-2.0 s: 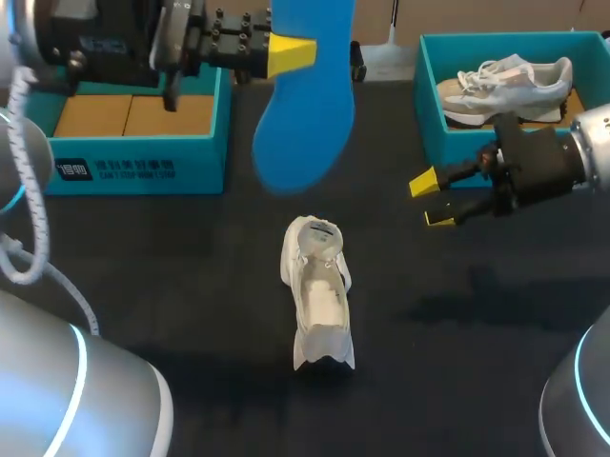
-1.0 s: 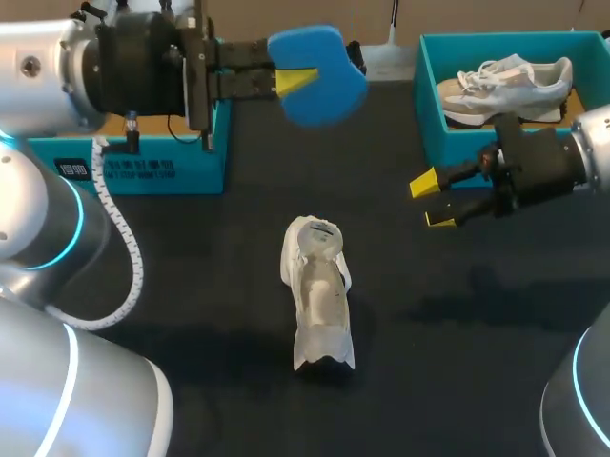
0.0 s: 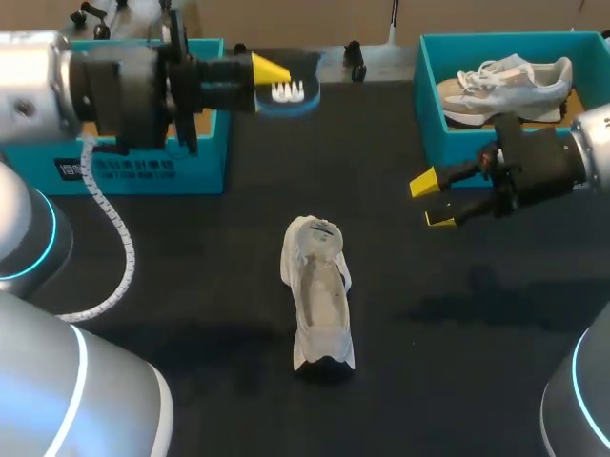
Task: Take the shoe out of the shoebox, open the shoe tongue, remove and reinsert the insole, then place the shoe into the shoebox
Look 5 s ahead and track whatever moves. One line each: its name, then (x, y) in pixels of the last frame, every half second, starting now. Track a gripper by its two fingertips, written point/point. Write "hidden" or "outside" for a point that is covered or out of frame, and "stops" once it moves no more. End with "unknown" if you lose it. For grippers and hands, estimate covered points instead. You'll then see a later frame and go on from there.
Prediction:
black and blue insole: (287, 82) (285, 110) (289, 136) (294, 161) (301, 184) (312, 192) (316, 192) (321, 192) (330, 193) stops
robot's left gripper: (290, 78)/(290, 82) (287, 110)/(287, 114) (290, 137)/(290, 140) (301, 183)/(301, 185) (307, 199)/(307, 200) (318, 207)/(318, 209) (322, 206)/(322, 207) (330, 207)/(329, 208) (338, 207)/(338, 208) stops
robot's right gripper: (412, 194)/(426, 219) (412, 194)/(426, 219) (412, 194)/(426, 219) (412, 194)/(426, 219) (412, 194)/(426, 219) (406, 166)/(418, 192) (391, 156)/(403, 184) (363, 149)/(372, 184) (346, 146)/(358, 181) (337, 155)/(348, 190) (329, 166)/(334, 181)

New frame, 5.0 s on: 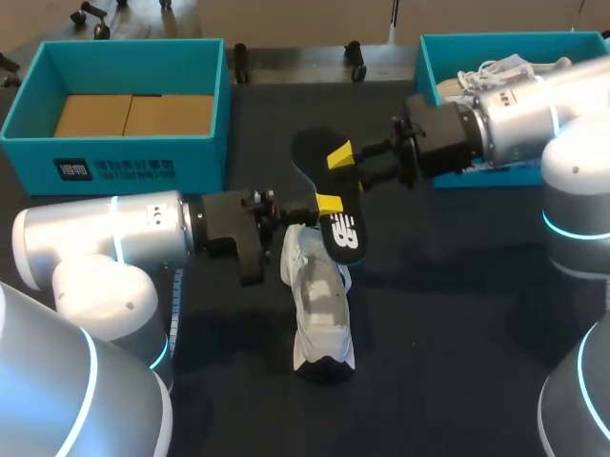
robot's left gripper: (341, 206)/(341, 207) (341, 206)/(341, 207) (341, 206)/(341, 207) (344, 207)/(342, 212) (302, 176)/(292, 210) (269, 165)/(253, 204) (278, 114)/(248, 155) (292, 95)/(246, 129) (317, 80)/(262, 109) (331, 79)/(272, 99) (359, 86)/(297, 97)
robot's right gripper: (329, 166)/(334, 181) (324, 167)/(329, 181) (327, 174)/(330, 183) (328, 180)/(329, 182) (332, 189)/(332, 191) stops

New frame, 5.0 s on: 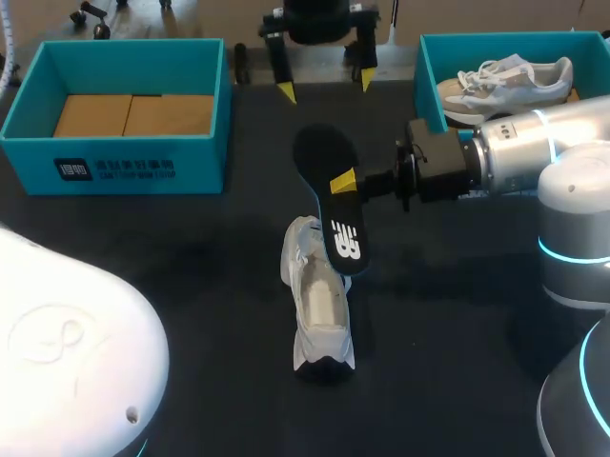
robot's left gripper: (359, 86)/(297, 97) (343, 89)/(281, 105) (302, 99)/(246, 128) (287, 106)/(243, 145) (267, 129)/(234, 169) (264, 149)/(240, 190) (268, 153)/(257, 196) (286, 160)/(285, 202) (304, 157)/(308, 192) (321, 160)/(323, 180) (327, 164)/(328, 177)

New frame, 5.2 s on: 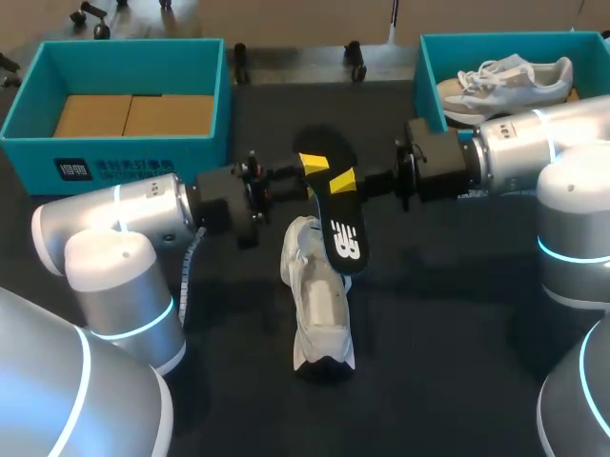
black and blue insole: (333, 196) (333, 194) (327, 200) (297, 222) (262, 258) (256, 278) (250, 288) (260, 313) (263, 325) (266, 333) (272, 339)
robot's left gripper: (327, 164)/(328, 176) (330, 166)/(331, 172) (329, 170)/(329, 173) (300, 190)/(300, 193) (266, 225)/(265, 228) (269, 242)/(268, 246) (265, 268)/(264, 272) (284, 301)/(283, 305) (279, 308)/(278, 312) (283, 315)/(282, 320) (289, 321)/(288, 325)
robot's right gripper: (331, 190)/(331, 191) (331, 190)/(331, 191) (331, 187)/(334, 195) (364, 203)/(380, 216) (398, 203)/(411, 208) (408, 216)/(420, 209) (427, 246)/(434, 214) (422, 278)/(421, 230) (415, 294)/(417, 243) (398, 319)/(395, 266) (382, 332)/(381, 280)

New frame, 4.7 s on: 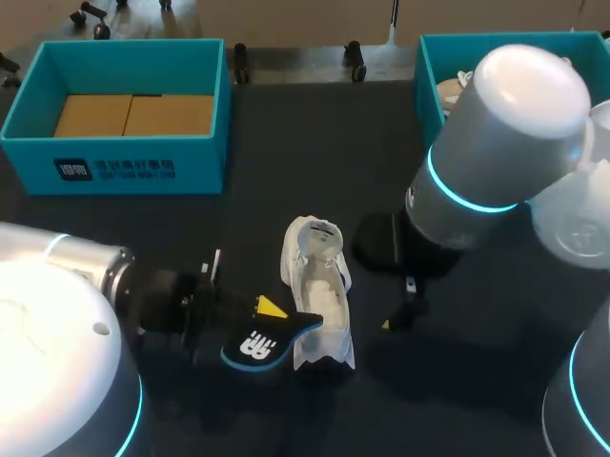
black and blue insole: (269, 338) (274, 339) (283, 336) (293, 333) (300, 332) (308, 331) (315, 330) (318, 327) (319, 323) (322, 319) (323, 318)
robot's left gripper: (286, 319)/(285, 324) (289, 321)/(289, 325) (298, 319)/(297, 323) (305, 316)/(305, 320) (315, 316)/(314, 320) (319, 314)/(319, 318) (326, 315)/(325, 319) (326, 312)/(325, 316) (325, 311)/(325, 315) (326, 306)/(325, 309) (324, 305)/(323, 309)
robot's right gripper: (391, 325)/(387, 273) (380, 331)/(377, 279) (371, 321)/(368, 274) (365, 337)/(363, 289) (365, 337)/(364, 289) (365, 332)/(363, 283) stops

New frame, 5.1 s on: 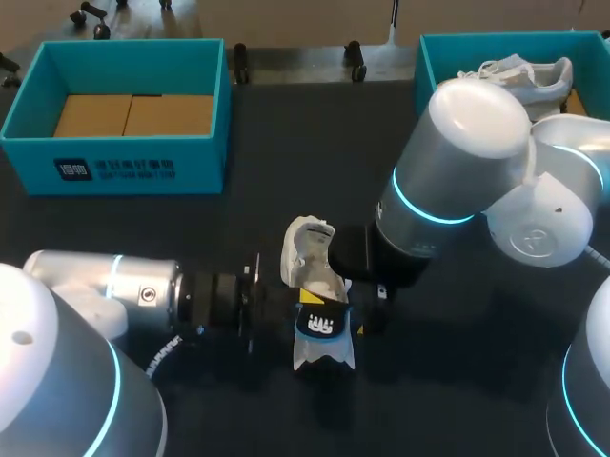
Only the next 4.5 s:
black and blue insole: (323, 318) (326, 314) (328, 310) (329, 310) (330, 310) (326, 301) (323, 296) stops
robot's left gripper: (323, 305)/(323, 308) (322, 304)/(322, 307) (327, 303)/(327, 306) (331, 298)/(331, 312) (341, 296)/(340, 312) (341, 301)/(340, 305) (334, 295)/(334, 299) (339, 290)/(337, 308) (340, 298)/(340, 308) (333, 299)/(333, 302)

